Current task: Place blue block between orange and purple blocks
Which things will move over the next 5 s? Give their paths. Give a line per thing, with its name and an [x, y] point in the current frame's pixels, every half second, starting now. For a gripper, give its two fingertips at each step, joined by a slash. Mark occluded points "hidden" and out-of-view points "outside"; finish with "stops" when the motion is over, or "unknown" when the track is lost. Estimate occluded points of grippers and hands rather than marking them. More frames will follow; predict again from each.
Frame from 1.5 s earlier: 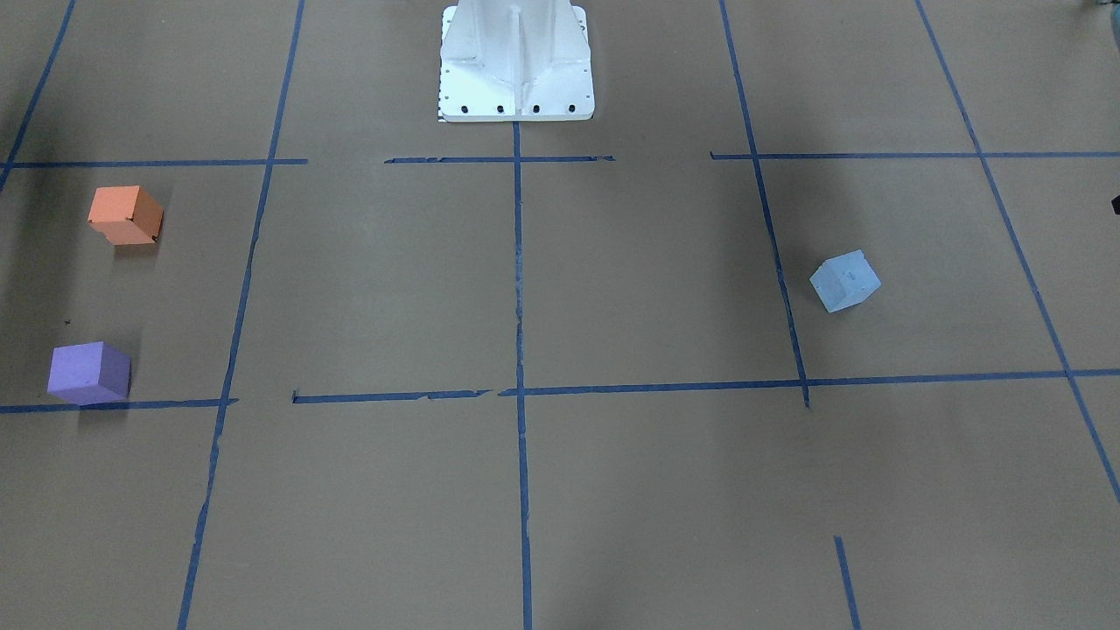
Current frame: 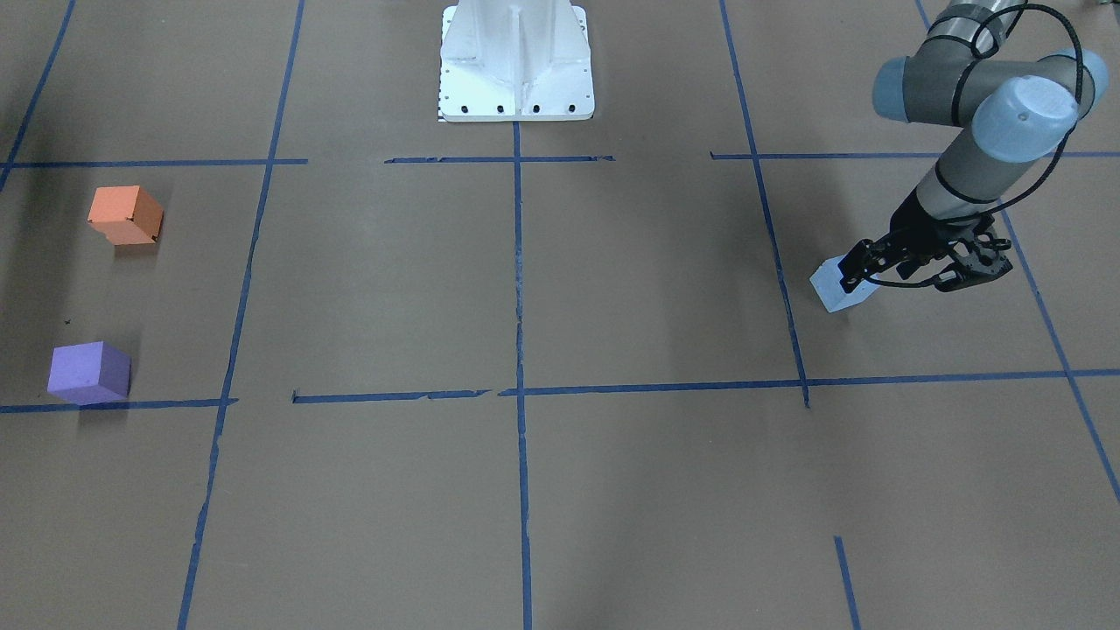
light blue block: [845, 282] [823, 289] [802, 296] [722, 294] [609, 288] [532, 290] [513, 290] stops
robot's left gripper: [897, 277]/[845, 289] [880, 290]/[828, 302] [850, 302]/[819, 308] [752, 319]/[721, 320] [607, 303]/[574, 299] [531, 314]/[497, 308] [545, 319]/[485, 309] [676, 325]/[607, 322] [923, 335]/[848, 328] outside outside
robot's right gripper: outside outside outside outside outside outside outside outside outside [65, 261]/outside [361, 242]/[290, 251]

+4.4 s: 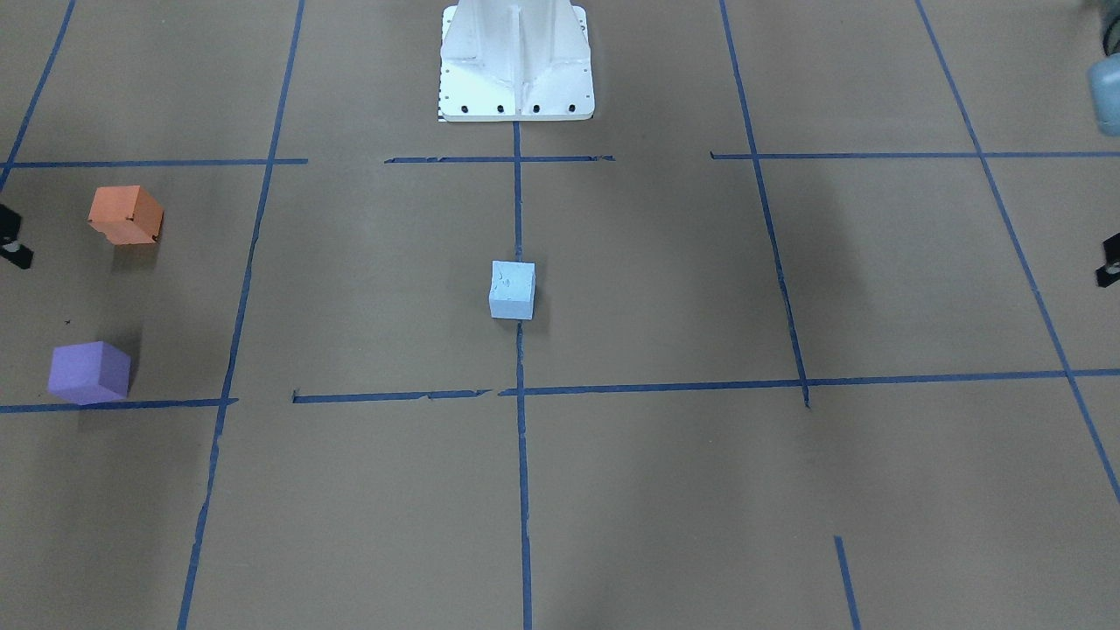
light blue block: [513, 290] [513, 290] [513, 290] [513, 290] [513, 290] [461, 289] [371, 287] [246, 285] [138, 285] [131, 285] [124, 285]
robot's left gripper: outside/[1100, 281] outside outside outside outside stops
robot's right gripper: [27, 263]/outside [323, 245]/[251, 255] [502, 245]/[436, 246] [535, 266]/[473, 263] [539, 291]/[480, 288] [536, 297]/[485, 294] [473, 290]/[438, 287] [263, 284]/[223, 285] [157, 288]/[119, 291] [146, 290]/[101, 293] [113, 289]/[46, 295]

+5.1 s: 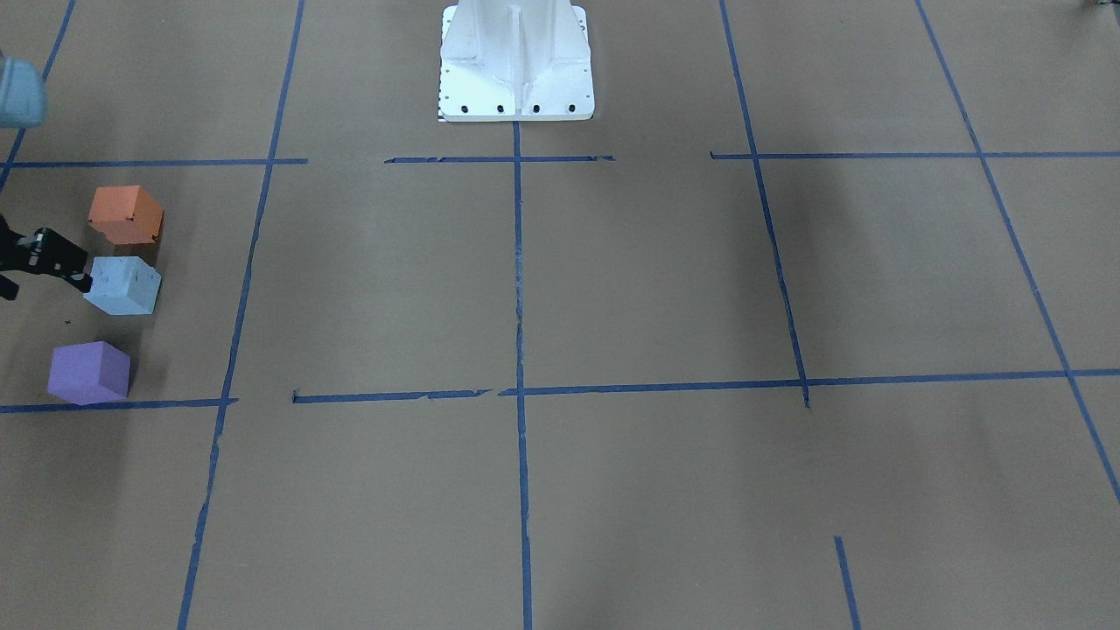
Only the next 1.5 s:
robot's right gripper: [86, 288]/[18, 295] outside outside outside

